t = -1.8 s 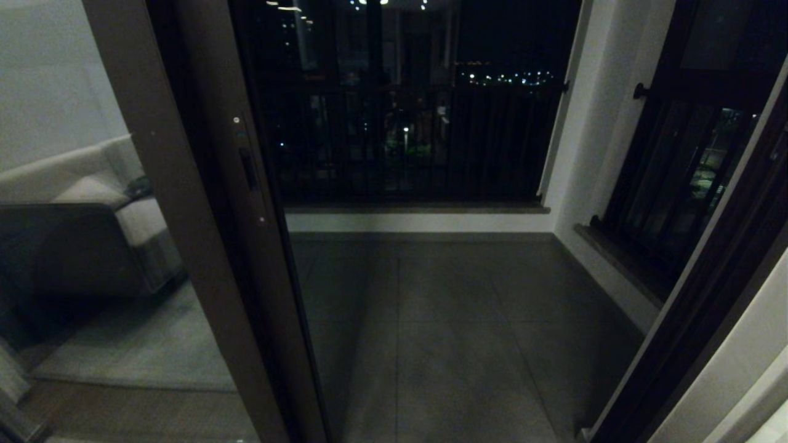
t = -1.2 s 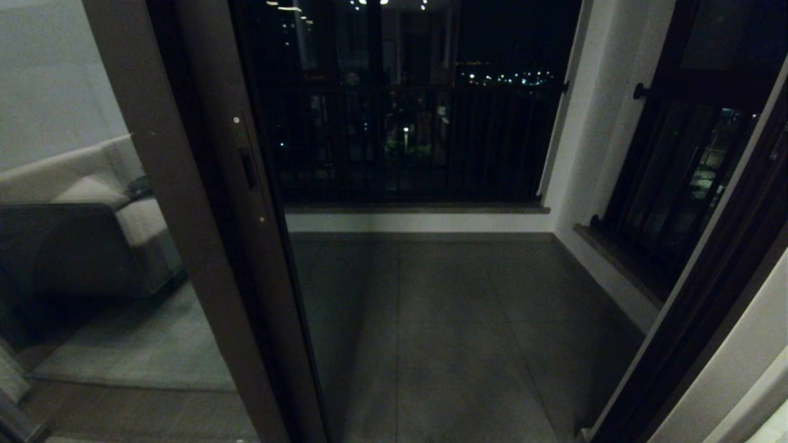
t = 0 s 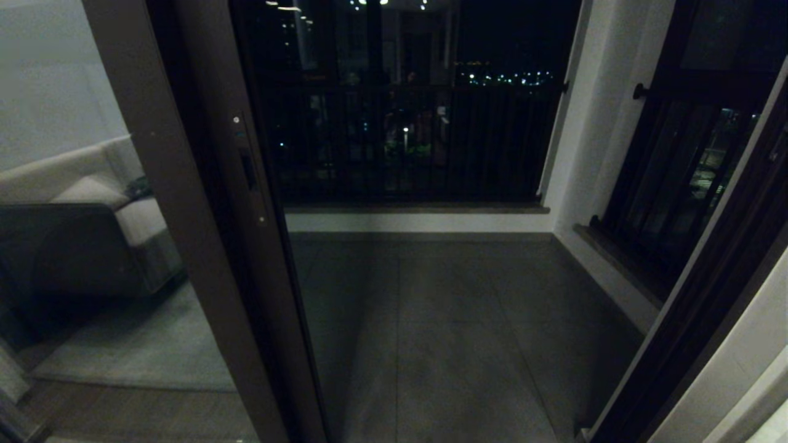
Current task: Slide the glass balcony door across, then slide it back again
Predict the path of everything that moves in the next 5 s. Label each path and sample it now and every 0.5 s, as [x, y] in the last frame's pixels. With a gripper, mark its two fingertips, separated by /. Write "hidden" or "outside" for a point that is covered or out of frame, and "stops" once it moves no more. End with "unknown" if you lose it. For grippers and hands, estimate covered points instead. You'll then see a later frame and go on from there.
left gripper: outside outside outside outside [267, 148]/[245, 157] [278, 158]/[249, 164] [289, 168]/[253, 171] [296, 176]/[254, 175] [298, 175]/[255, 175] stops

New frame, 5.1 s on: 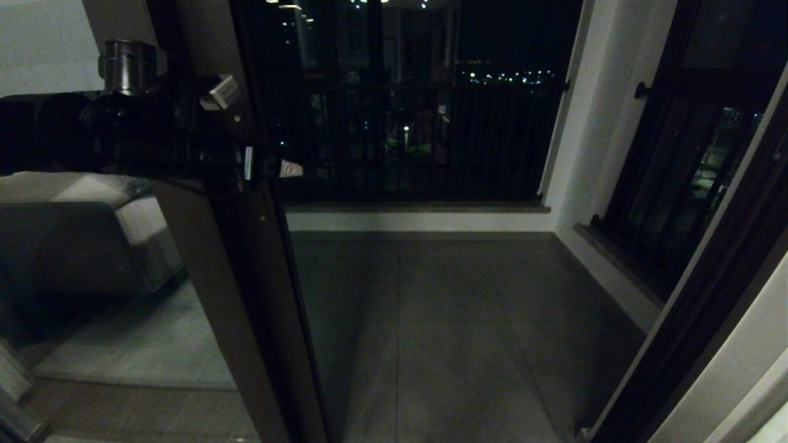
dark-framed sliding glass door: [161, 221] [164, 221] [169, 221] [183, 221] [192, 221] [200, 221] [209, 221] [222, 221] [234, 221] [246, 221] [255, 221]
left gripper: [303, 171]/[256, 171] [306, 166]/[260, 169] [313, 167]/[266, 169] [333, 167]/[286, 169] [347, 168]/[301, 169] [360, 170]/[313, 170] [374, 172]/[326, 171] [392, 174]/[344, 172] [412, 177]/[363, 175] [432, 176]/[381, 175] [443, 177]/[394, 174]

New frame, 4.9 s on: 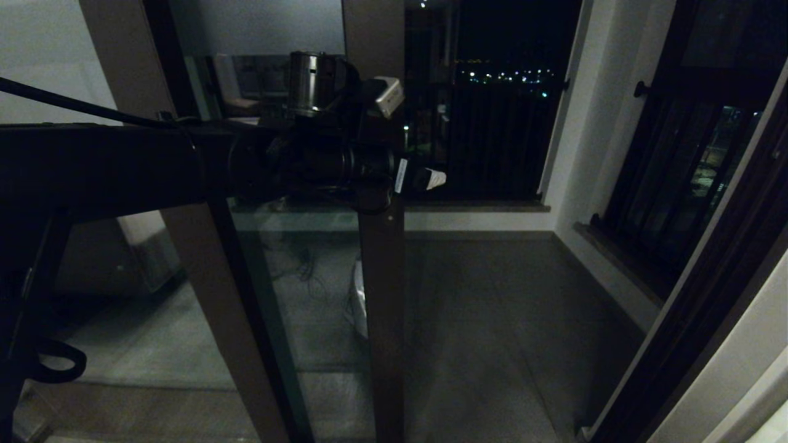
left gripper: [446, 178]/[394, 175] [426, 167]/[393, 169] [418, 161]/[392, 164] [413, 156]/[391, 160] [391, 148]/[373, 153] [162, 168]/[150, 175] outside outside outside outside outside

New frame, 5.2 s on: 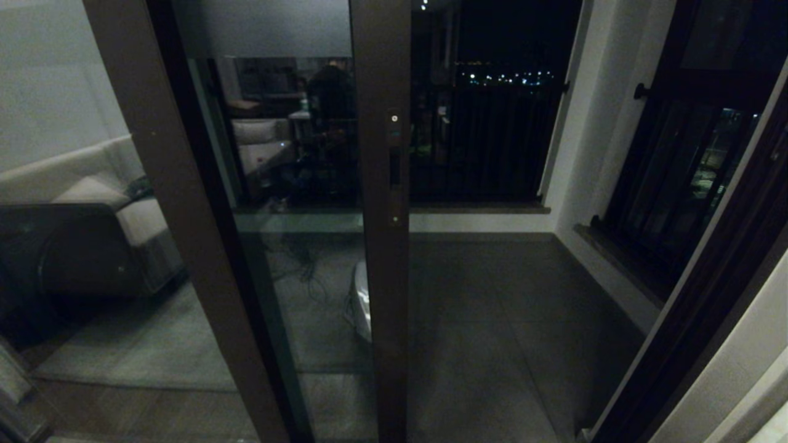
right gripper: outside outside [512, 178]/[518, 182] [484, 176]/[490, 179] [437, 172]/[443, 175] [404, 177]/[410, 179] [394, 175]/[399, 176] stops

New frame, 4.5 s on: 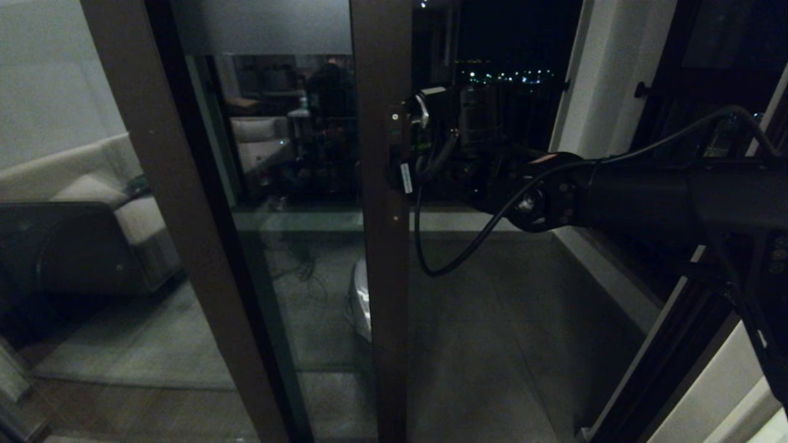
dark-framed sliding glass door: [259, 221] [259, 221] [259, 221] [260, 221] [261, 221] [261, 221] [263, 221] [267, 221] [270, 221] [274, 221] [280, 221]
right gripper: [389, 170]/[395, 171] [390, 170]/[396, 171] [391, 171]/[397, 172] [392, 171]/[398, 172] [393, 171]/[399, 172] [393, 171]/[399, 172] [395, 171]/[401, 172] [400, 169]/[406, 171] [405, 167]/[411, 169] [410, 167]/[416, 169] [418, 167]/[424, 169]

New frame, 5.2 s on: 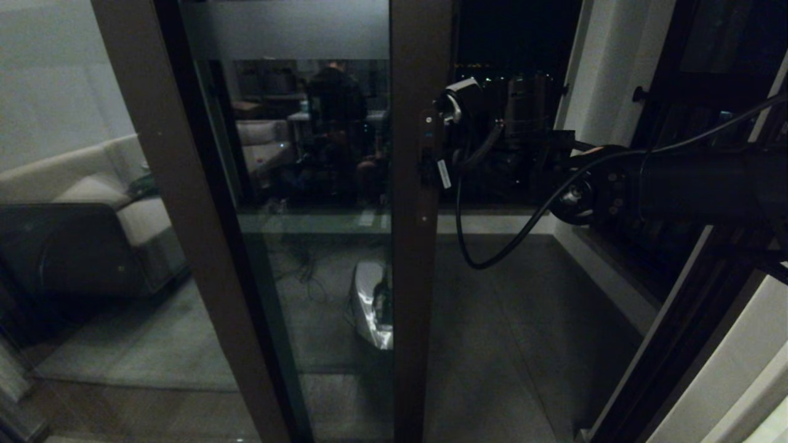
dark-framed sliding glass door: [282, 221] [287, 221] [291, 221] [296, 221] [300, 221] stops
right gripper: [421, 167]/[427, 169] [427, 173]/[433, 174] [434, 174]/[440, 175] [440, 174]/[446, 175] [447, 174]/[453, 175] [448, 174]/[454, 175] [448, 174]/[454, 175] [492, 158]/[498, 160] [542, 140]/[548, 144] [545, 135]/[551, 138] [500, 148]/[506, 151]

